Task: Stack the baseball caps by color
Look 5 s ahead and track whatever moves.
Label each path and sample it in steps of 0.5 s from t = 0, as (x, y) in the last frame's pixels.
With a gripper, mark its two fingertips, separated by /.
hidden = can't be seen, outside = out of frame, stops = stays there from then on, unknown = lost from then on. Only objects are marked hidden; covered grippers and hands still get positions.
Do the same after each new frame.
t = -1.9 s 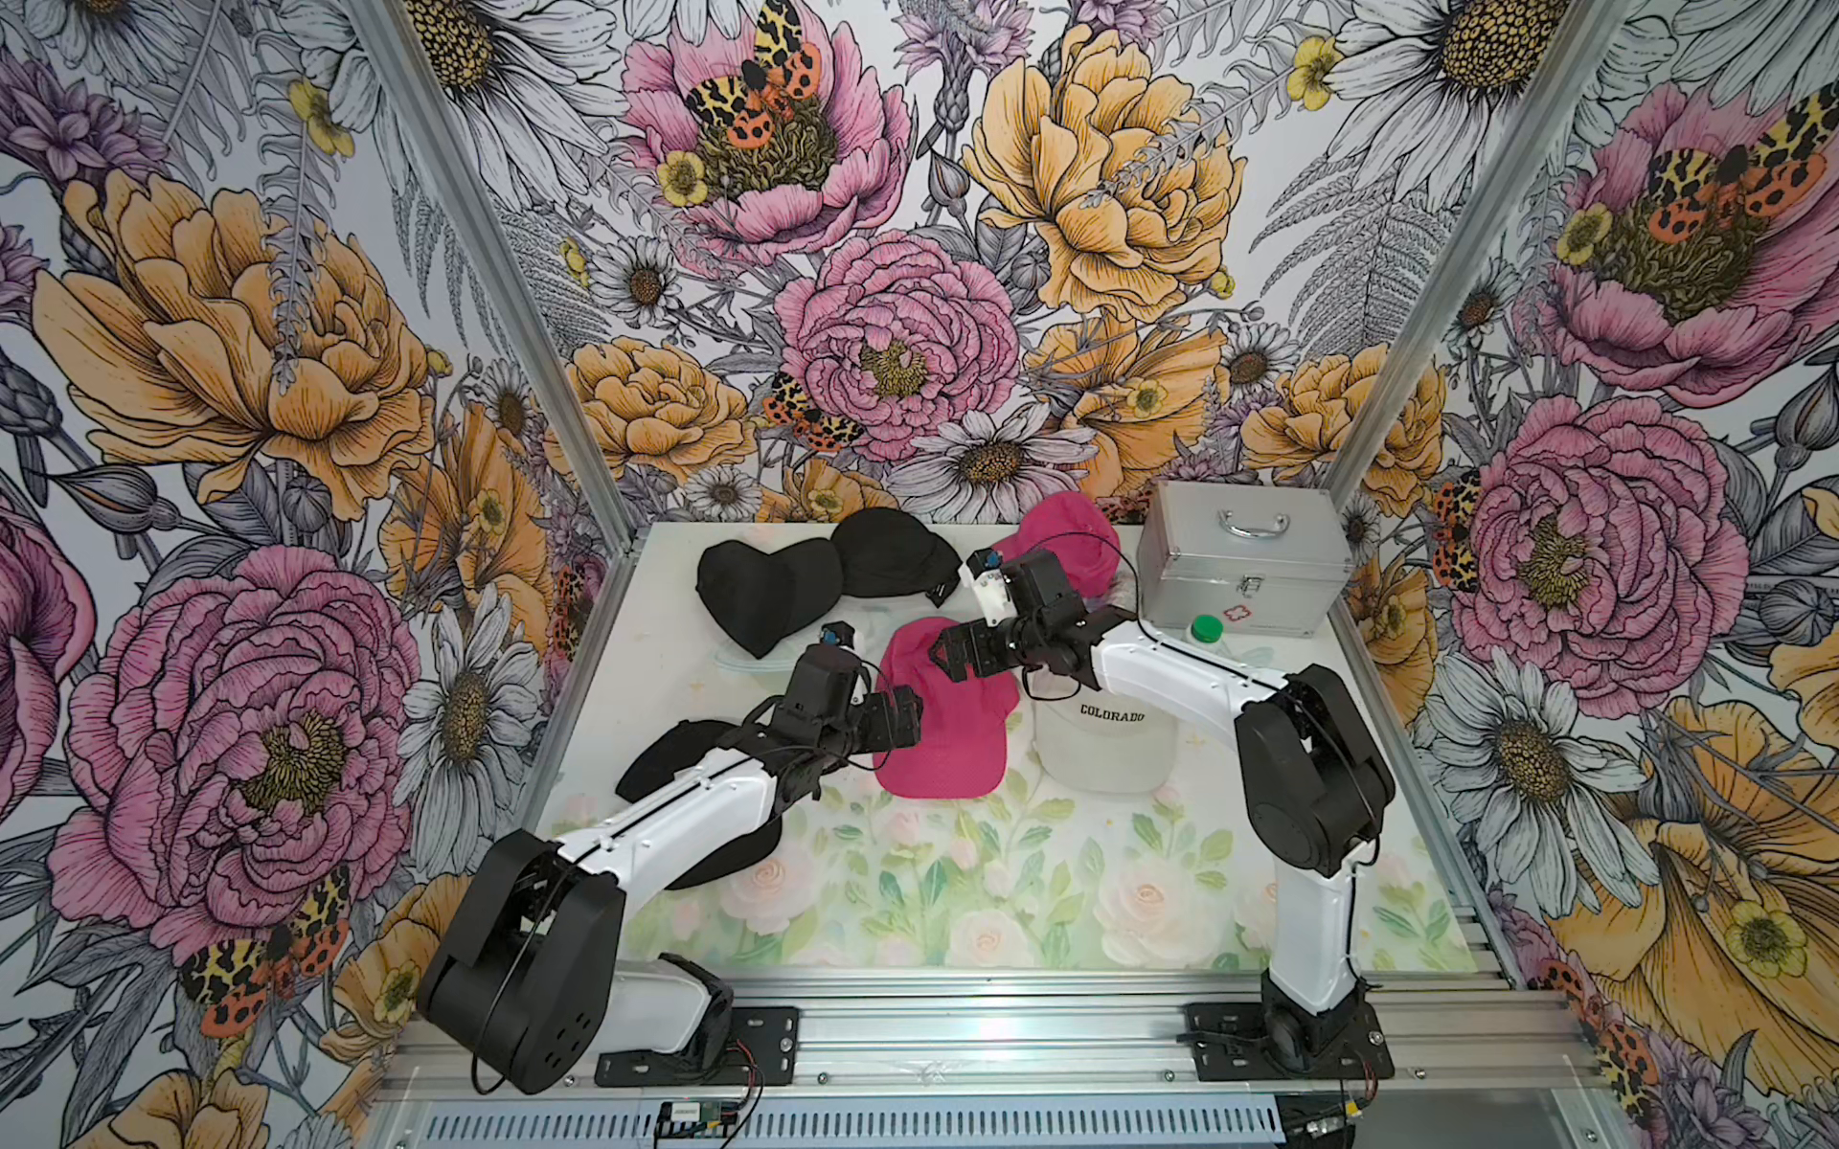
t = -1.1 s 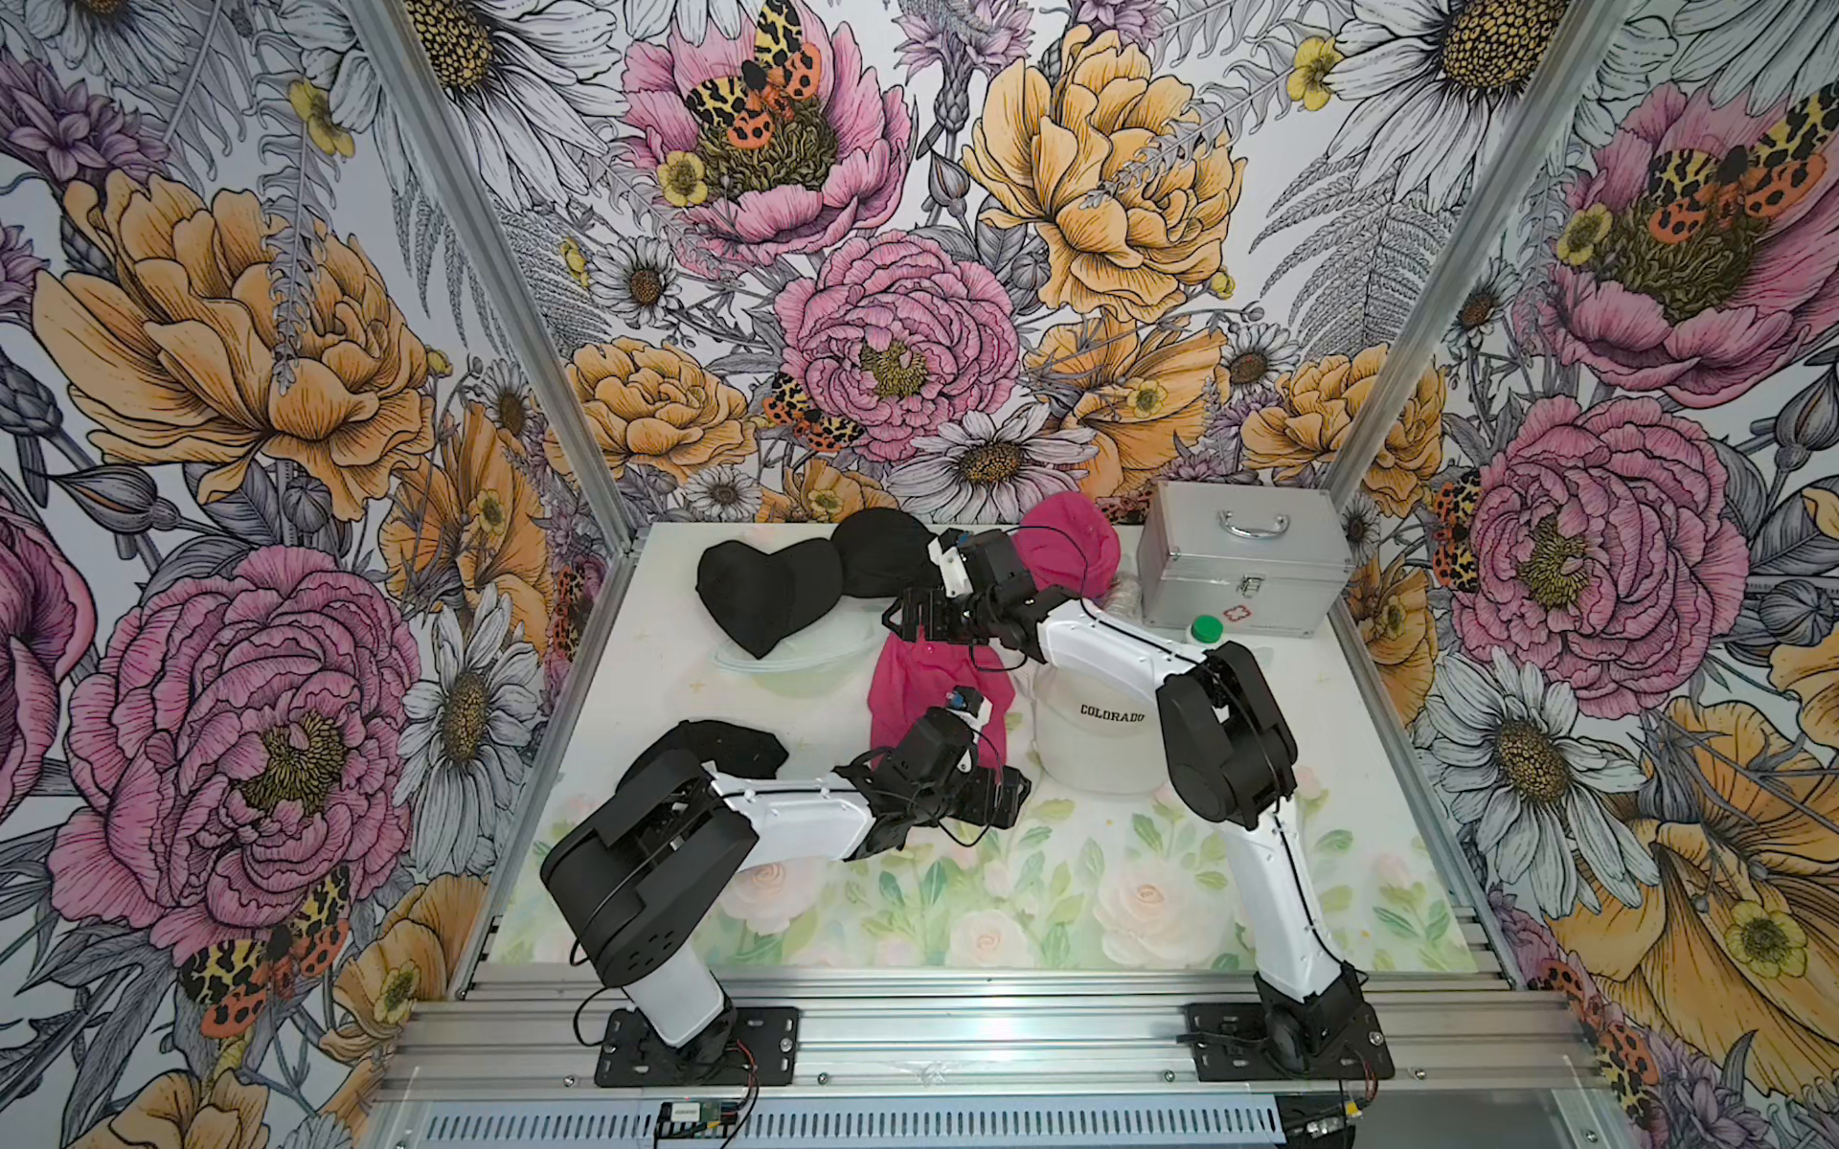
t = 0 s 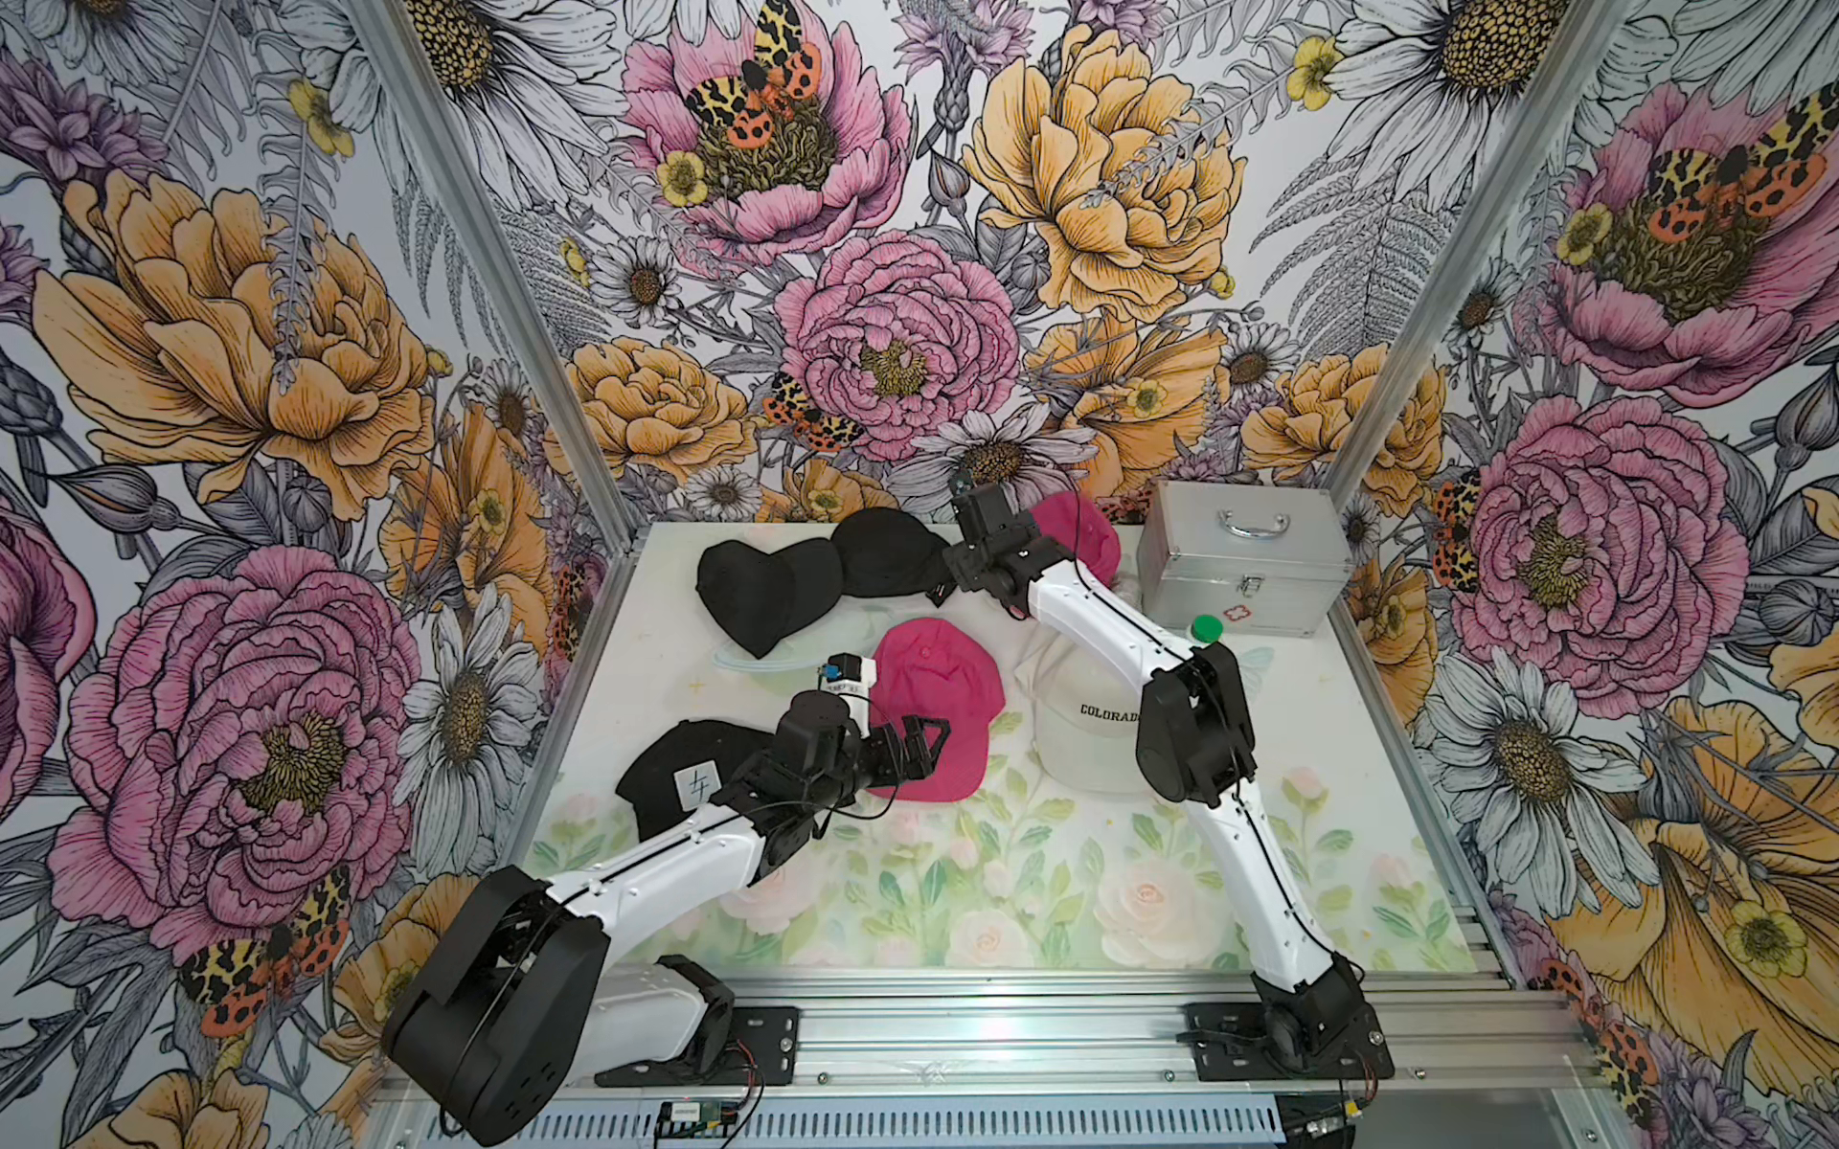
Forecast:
pink baseball cap: (1052, 549) (1052, 549) (1052, 549) (1046, 537) (1022, 494) (985, 510) (980, 552) (961, 553) (951, 535) (949, 539) (941, 550)
robot's left gripper: (891, 735)/(946, 727) (827, 751)/(875, 715) (845, 759)/(895, 725) (854, 748)/(906, 719) (882, 742)/(935, 715) (834, 701)/(880, 670) (878, 651)/(901, 624) (952, 634)/(961, 612) (910, 593)/(912, 581) (917, 568)/(918, 567) (892, 570)/(893, 571)
robot's right gripper: (968, 556)/(1019, 530) (991, 606)/(1021, 572) (1005, 588)/(1015, 569) (1005, 534)/(1006, 532) (993, 472)/(995, 470) (978, 497)/(979, 494) (1003, 572)/(1004, 569) (976, 592)/(978, 590) (965, 596)/(966, 594) (968, 605)/(971, 600) (1014, 602)/(1079, 542)

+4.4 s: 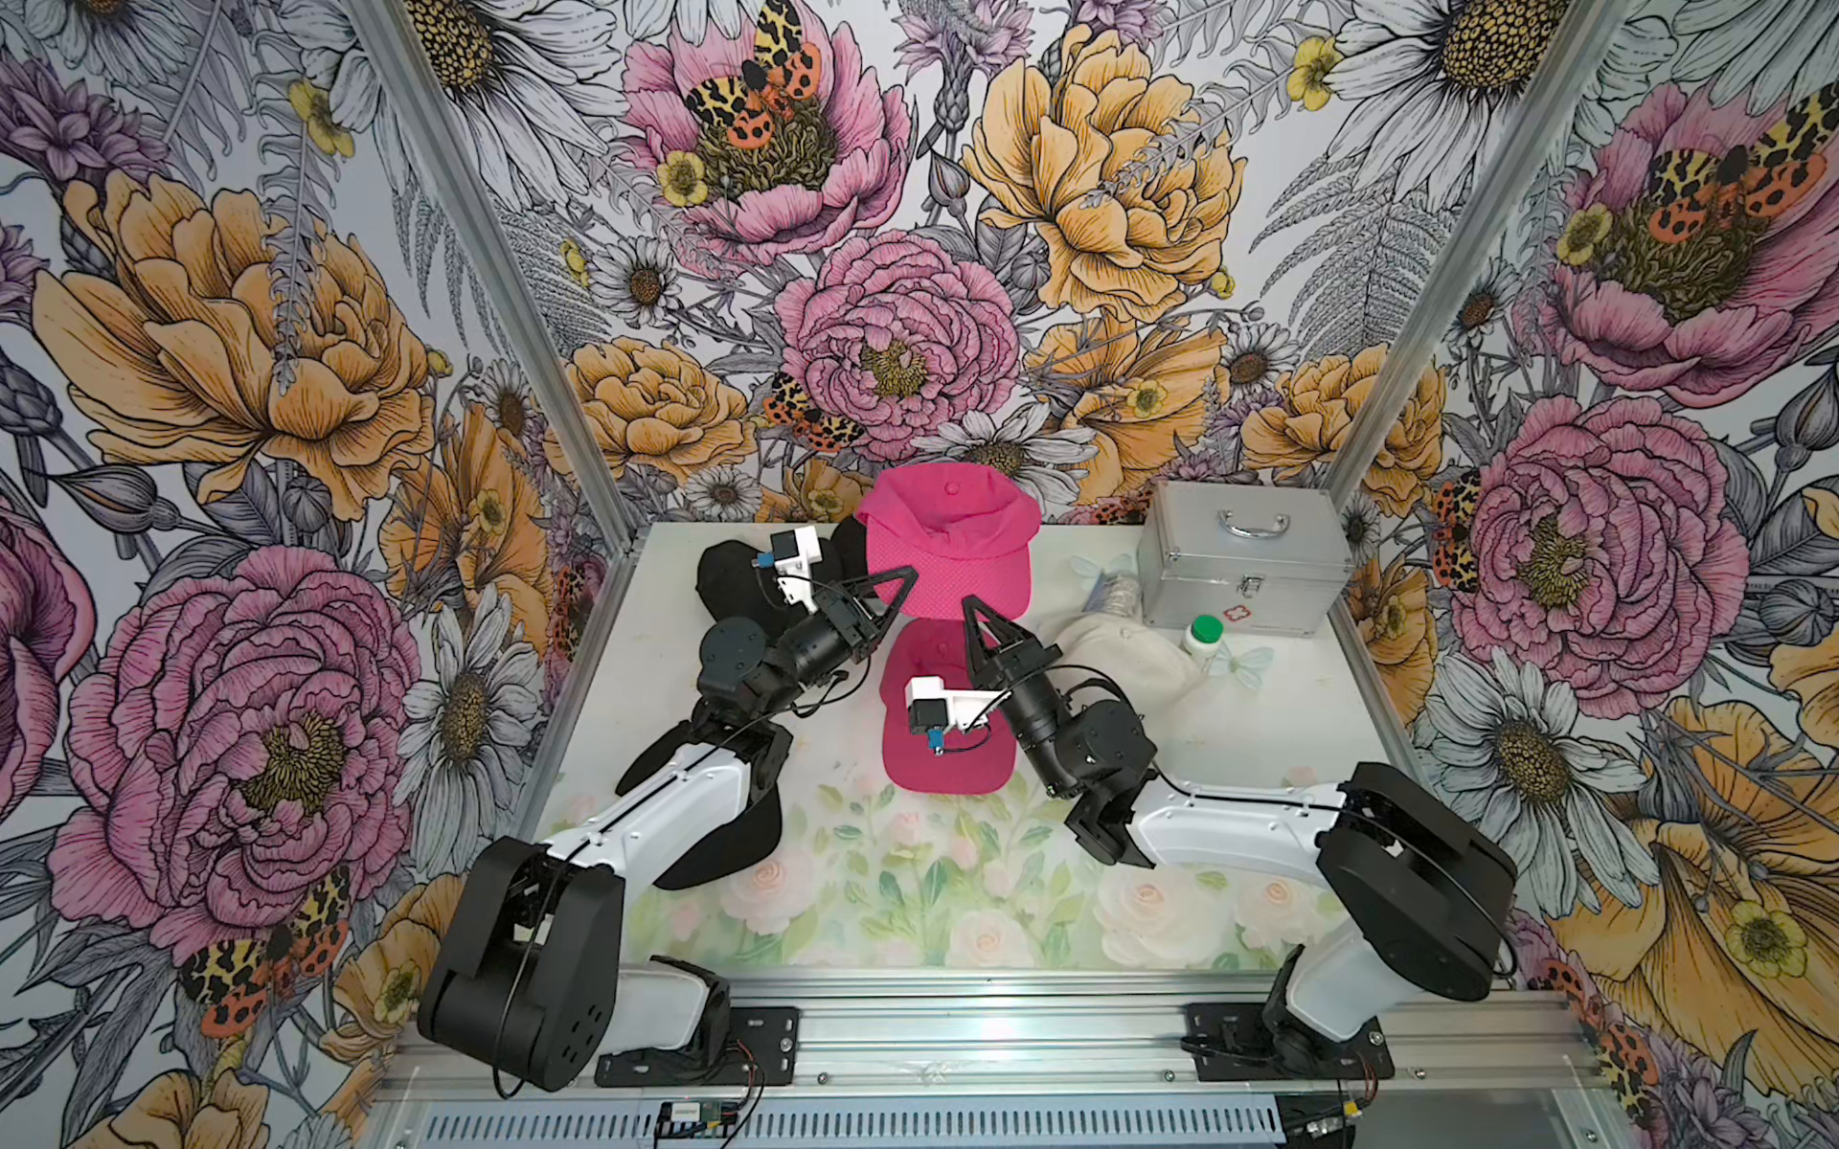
pink baseball cap: (951, 537) (943, 547) (958, 582) (999, 637) (996, 635) stops
robot's left gripper: (913, 573)/(913, 571) (890, 556)/(891, 556) (925, 655)/(926, 657) (941, 701)/(941, 704) (943, 698)/(943, 701) (944, 699)/(944, 701) (938, 694)/(938, 696) (932, 690)/(932, 693) (932, 690)/(932, 693) (886, 653)/(886, 656) (913, 623)/(915, 628)
robot's right gripper: (967, 602)/(968, 600) (1008, 606)/(1069, 544) (1020, 614)/(1079, 566) (1043, 611)/(1085, 562) (1043, 628)/(1071, 588) (1022, 605)/(1039, 581) (1028, 603)/(1030, 601) (1057, 605)/(1082, 576) (1015, 606)/(1032, 577) (1030, 662)/(1030, 658) (1047, 691)/(1046, 686)

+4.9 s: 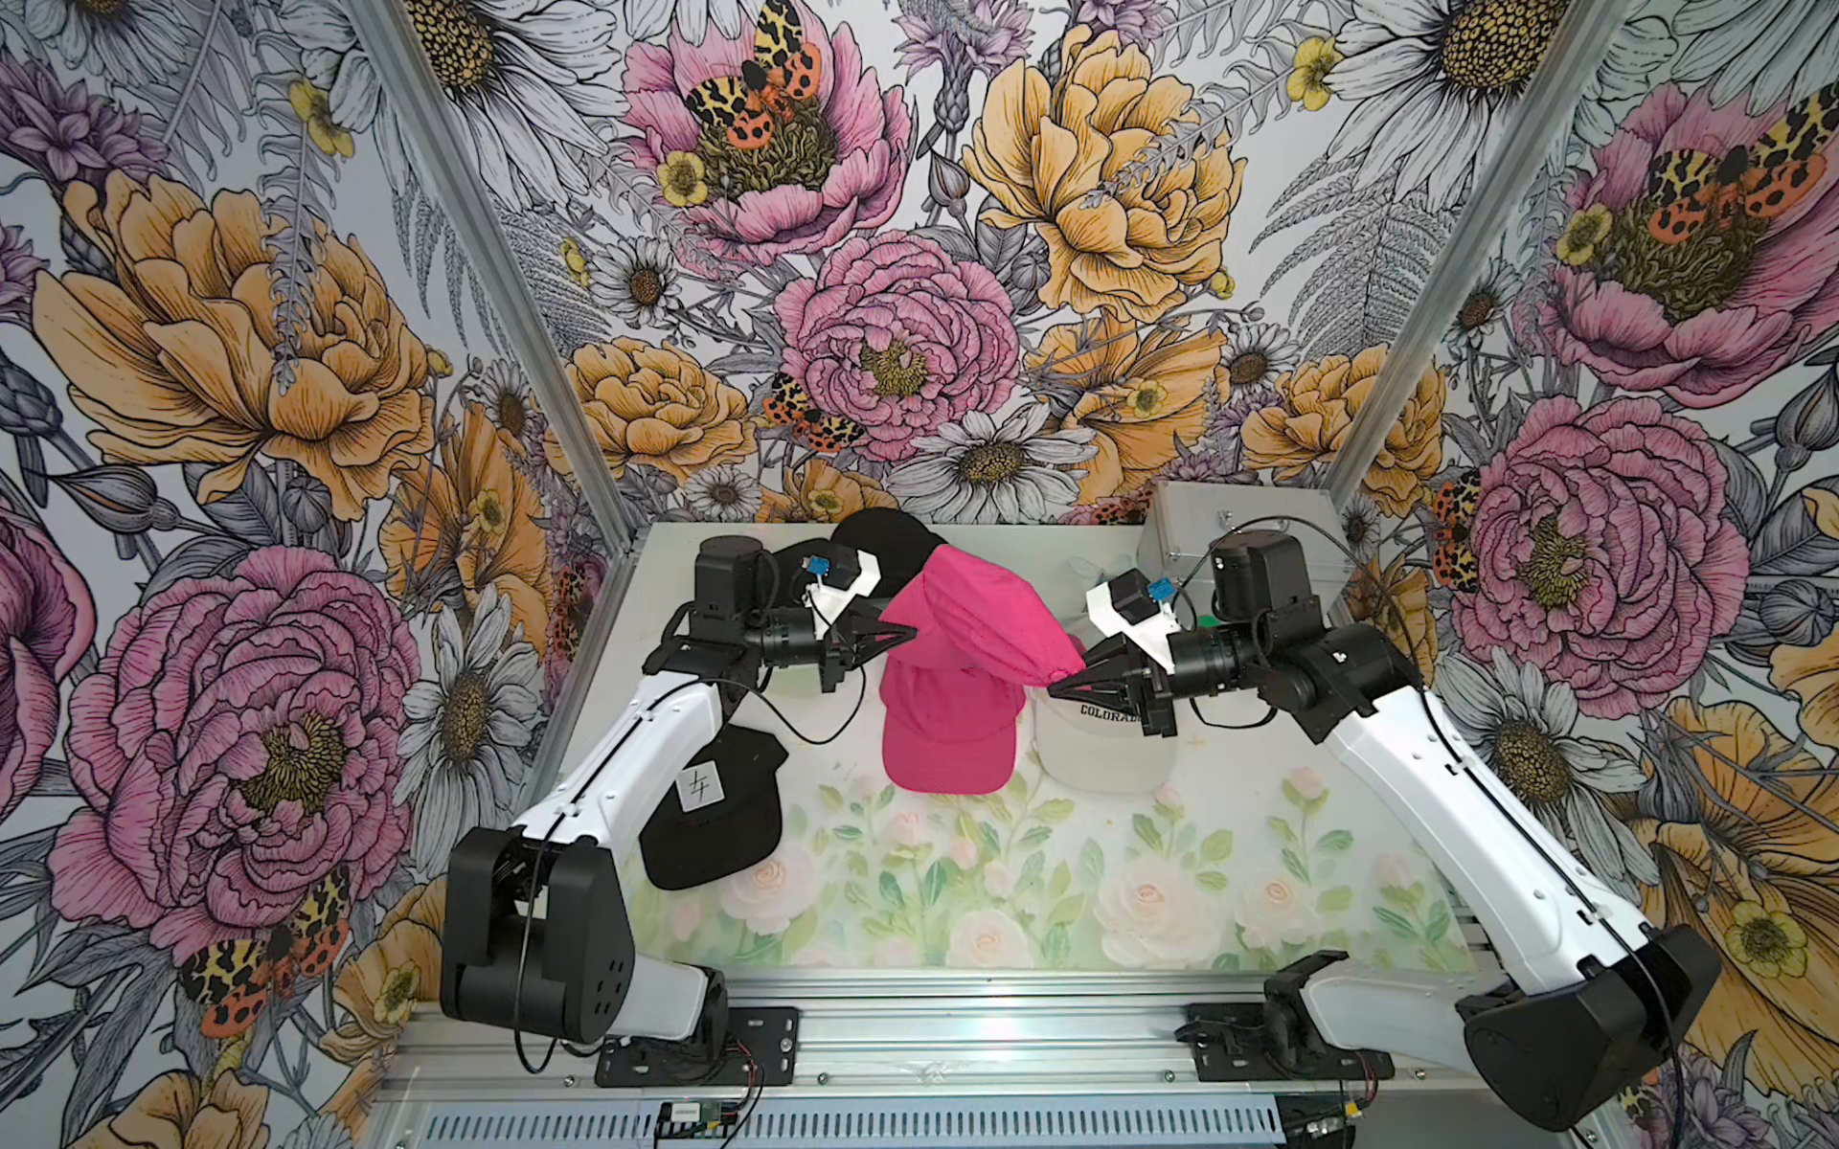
pink baseball cap: (980, 615) (1013, 732) (996, 744) (992, 790) (977, 784) (947, 792) (958, 785) (955, 734) (951, 712) stops
robot's left gripper: (910, 626)/(912, 631) (843, 595)/(882, 636) (932, 656)/(946, 743) (975, 717)/(975, 796) (959, 742)/(959, 744) (924, 731)/(924, 733) (918, 728)/(918, 730) (926, 680)/(927, 681) (931, 649)/(931, 650) (926, 645)/(928, 647) (919, 640)/(933, 648)
robot's right gripper: (1048, 691)/(1047, 686) (1023, 704)/(1023, 699) (1009, 749)/(1008, 744) (998, 782)/(997, 778) (996, 777)/(994, 772) (1015, 794)/(1014, 788) (1038, 767)/(1038, 766) (1019, 722)/(1019, 721) (1016, 685)/(1017, 684) (1006, 670)/(1007, 669) (1007, 664)/(1008, 663)

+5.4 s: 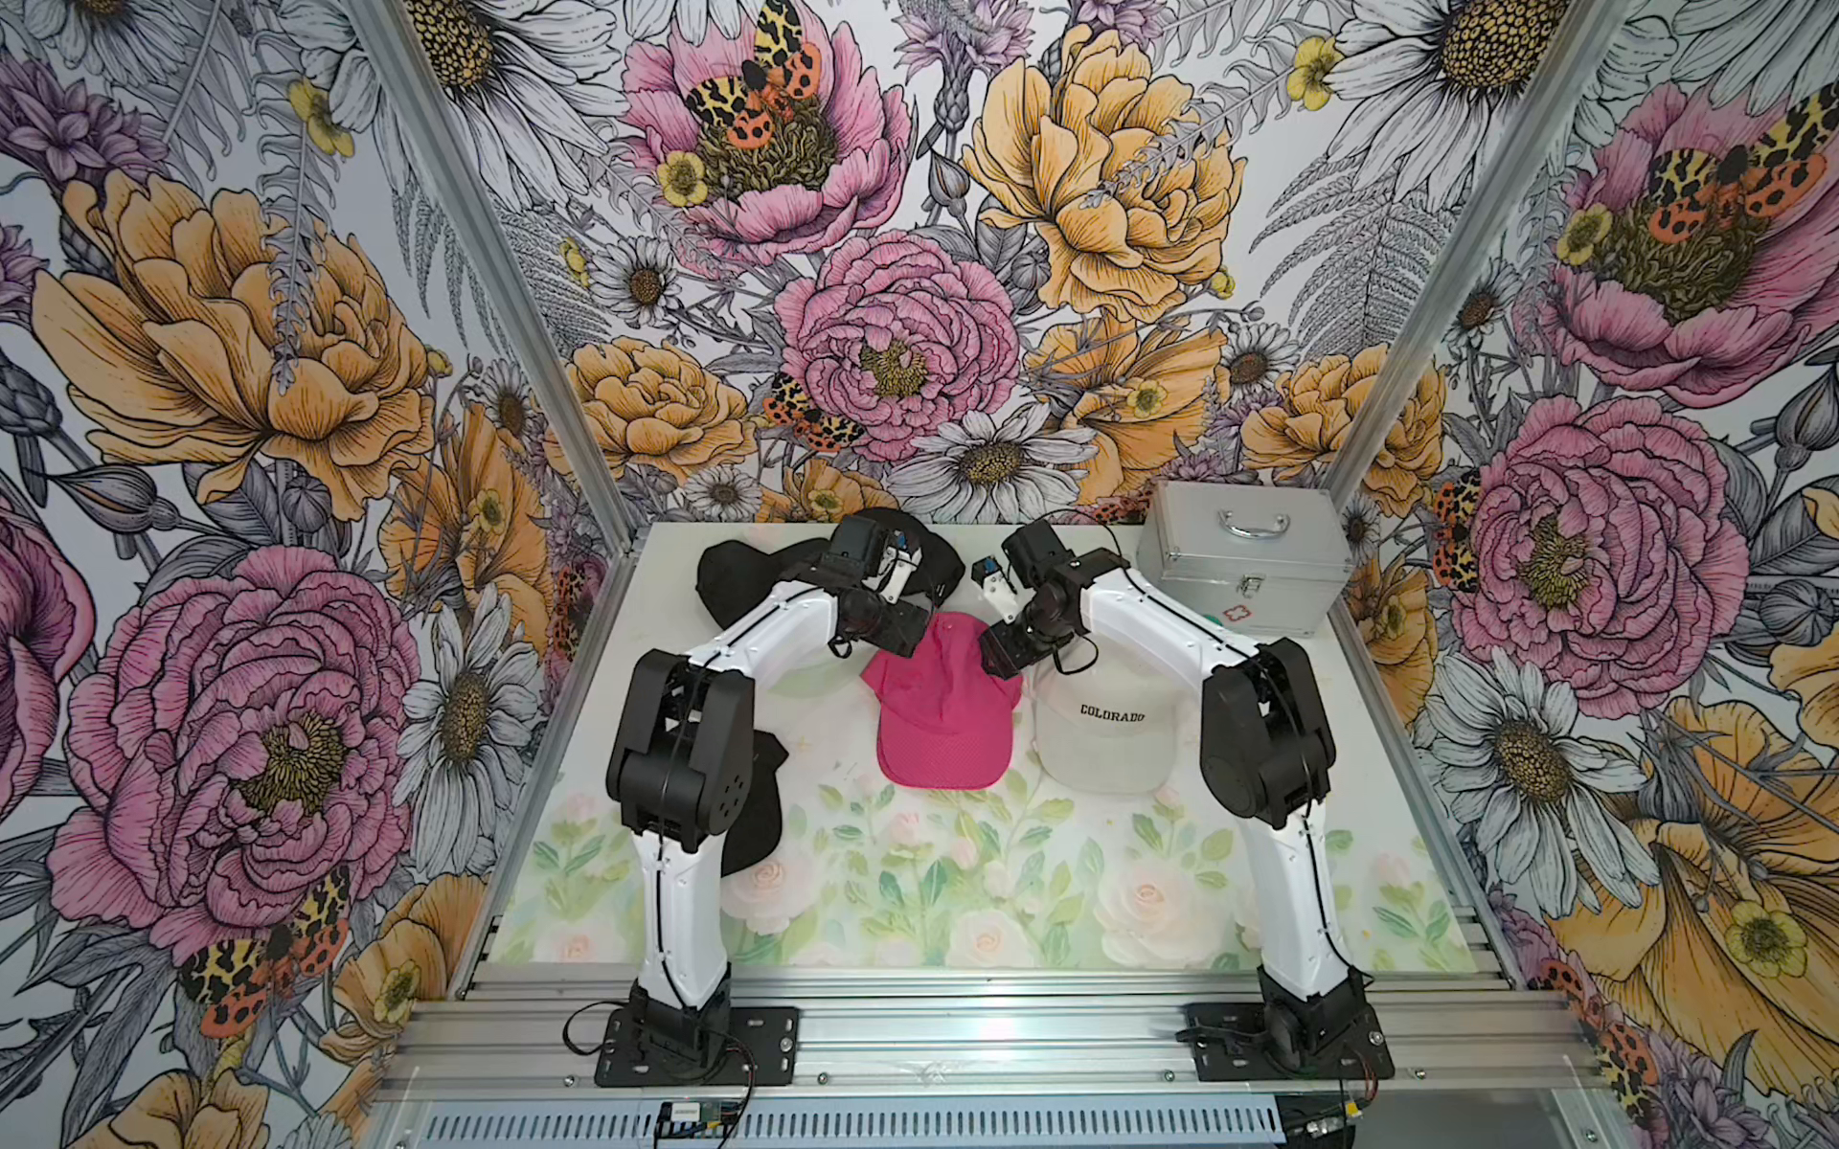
pink baseball cap: (945, 701) (945, 701) (945, 701) (945, 701) (945, 701) (952, 700) (975, 695) stops
robot's left gripper: (874, 615)/(921, 634) (855, 610)/(922, 609) (908, 655)/(959, 636) (880, 673)/(926, 646) (865, 717)/(921, 703) (892, 718)/(946, 714) (923, 705)/(974, 705) (918, 708)/(970, 701) (789, 682)/(847, 654) (689, 701)/(743, 652) (664, 809)/(709, 749)
robot's right gripper: (987, 666)/(1023, 645) (976, 627)/(1038, 606) (949, 613)/(1001, 627) (952, 627)/(1004, 644) (1063, 589)/(1134, 604) (1160, 602)/(1232, 631) (1174, 603)/(1247, 634) (1168, 606)/(1241, 633) (1168, 611)/(1236, 637) (1149, 600)/(1207, 629) (1075, 604)/(1133, 614)

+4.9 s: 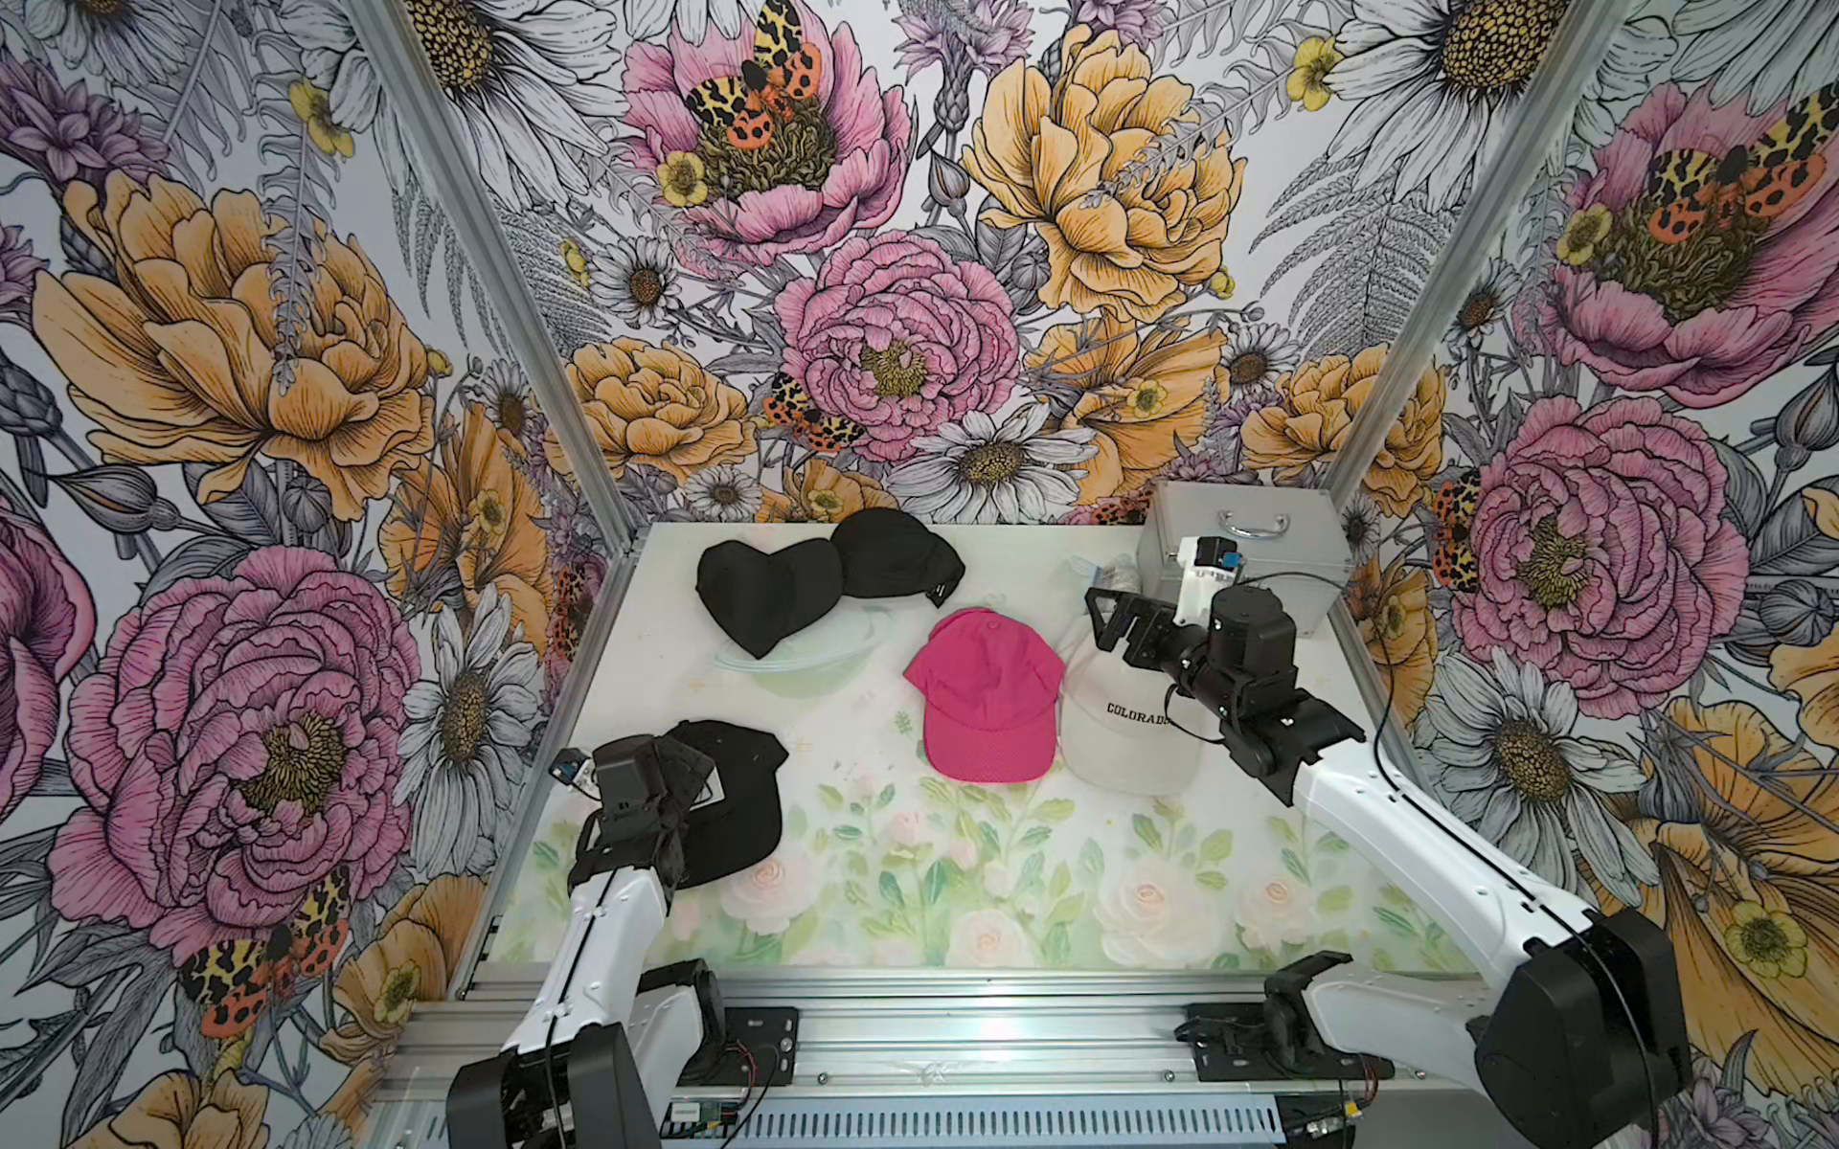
black cap with white patch: (710, 801) (783, 766) (842, 738) (841, 738) (839, 738) (840, 730) (845, 707) (773, 687) (805, 661) (920, 611) (957, 591)
robot's left gripper: (641, 814)/(683, 749) (738, 757)/(796, 721) (781, 735)/(844, 703) (864, 801)/(917, 751) (858, 822)/(882, 768) (833, 796)/(843, 758) (817, 739)/(818, 736) (749, 714)/(750, 712) (769, 678)/(770, 676) (865, 625)/(866, 624) (891, 600)/(891, 599)
robot's right gripper: (1090, 593)/(1149, 607) (1054, 613)/(1112, 619) (971, 659)/(1031, 635) (1003, 635)/(1073, 620) (1040, 615)/(1113, 611) (1045, 612)/(1118, 609) (1047, 610)/(1121, 609) (1054, 602)/(1127, 608) (1030, 586)/(1082, 596) (1027, 578)/(1063, 584) (1030, 584)/(1058, 580)

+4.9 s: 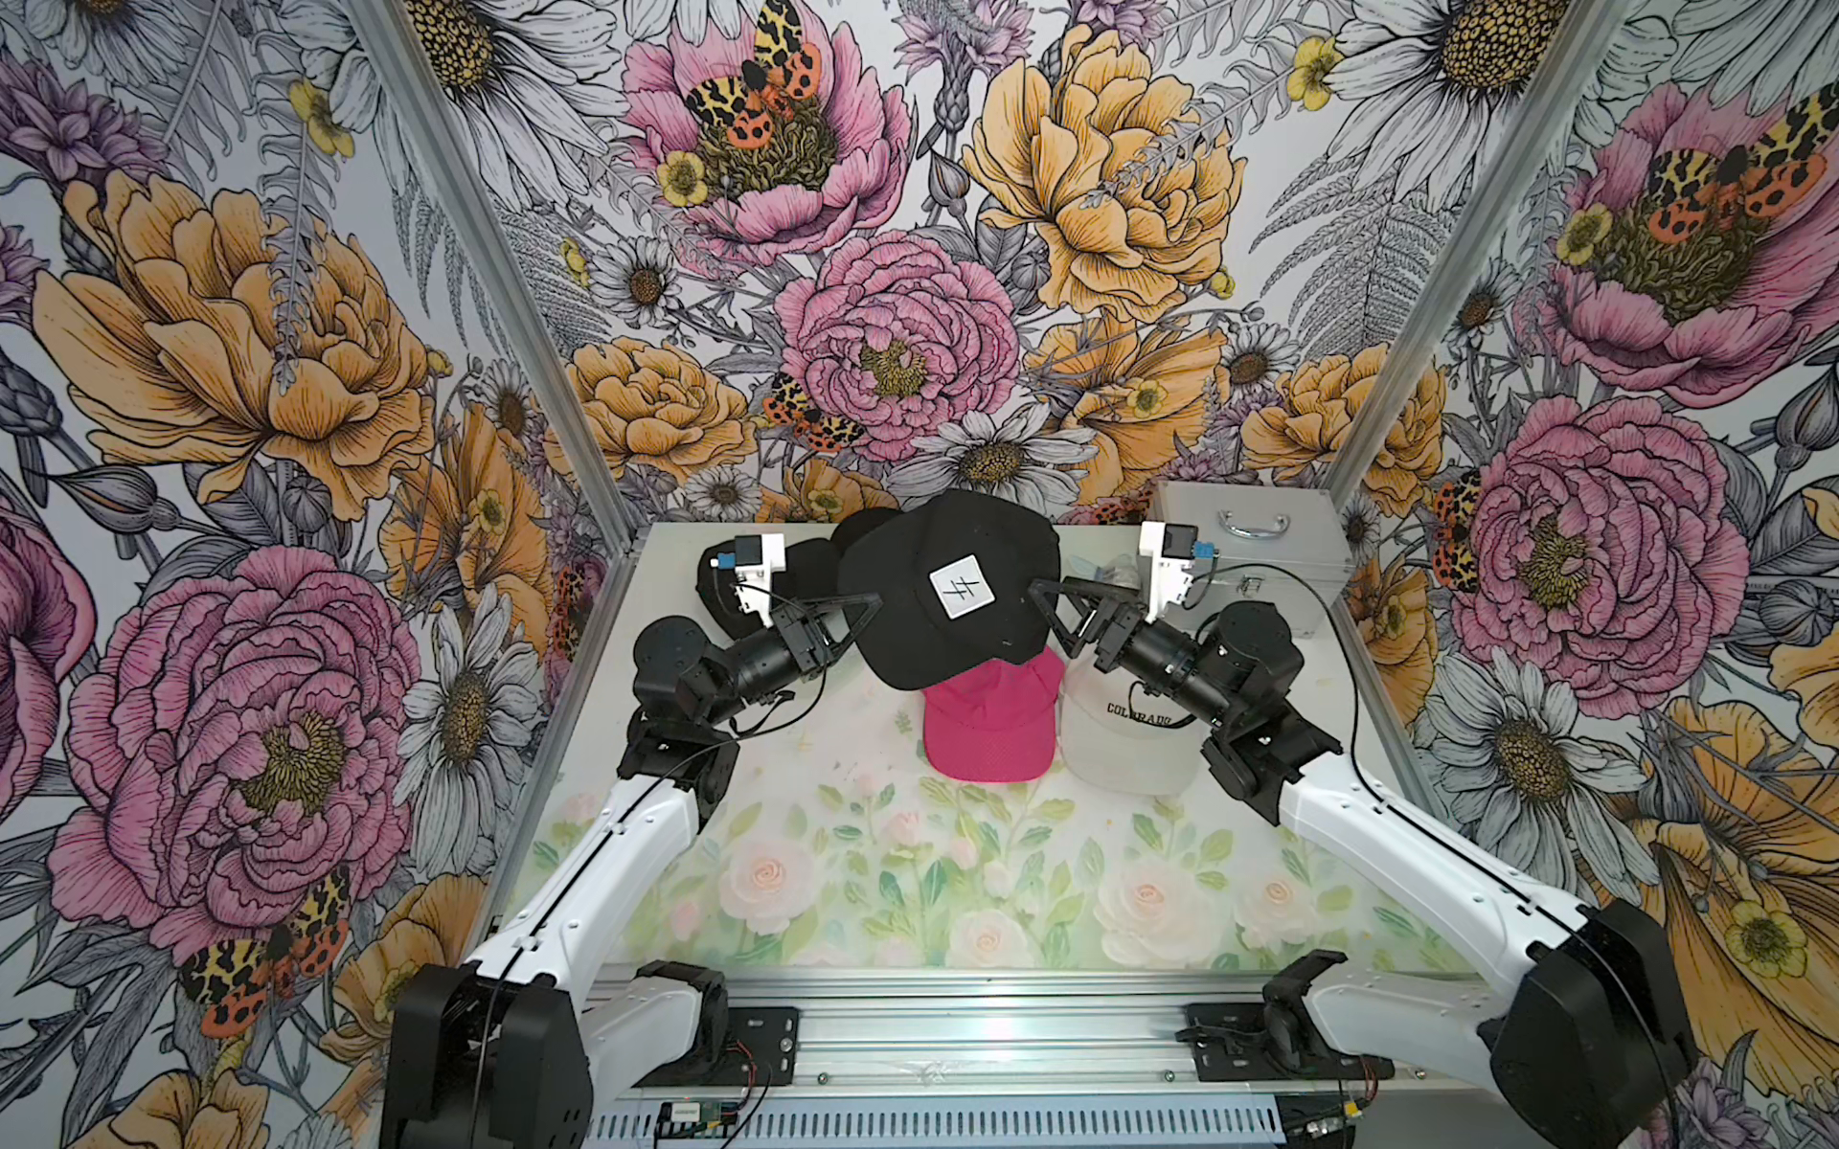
black cap with white patch: (951, 589) (983, 597) (977, 603) (987, 610) (999, 614) (990, 610) (984, 614) (1023, 652) (995, 731) (981, 777) (980, 790)
robot's left gripper: (881, 601)/(882, 600) (909, 604)/(909, 603) (899, 607)/(899, 606) (914, 615)/(915, 615) (929, 618)/(930, 618) (909, 607)/(910, 607) (908, 611)/(909, 610) (813, 622)/(857, 606) (973, 696)/(995, 781) (955, 701)/(967, 781) (972, 731)/(973, 787)
robot's right gripper: (1032, 584)/(1062, 583) (1008, 600)/(1026, 586) (1006, 608)/(1027, 587) (1065, 590)/(1097, 586) (1039, 616)/(1057, 610) (1039, 616)/(1048, 603) (1039, 599)/(1039, 598) (1002, 653)/(1005, 649) (992, 752)/(991, 745) (1011, 781)/(1009, 774) (1003, 792)/(1001, 785)

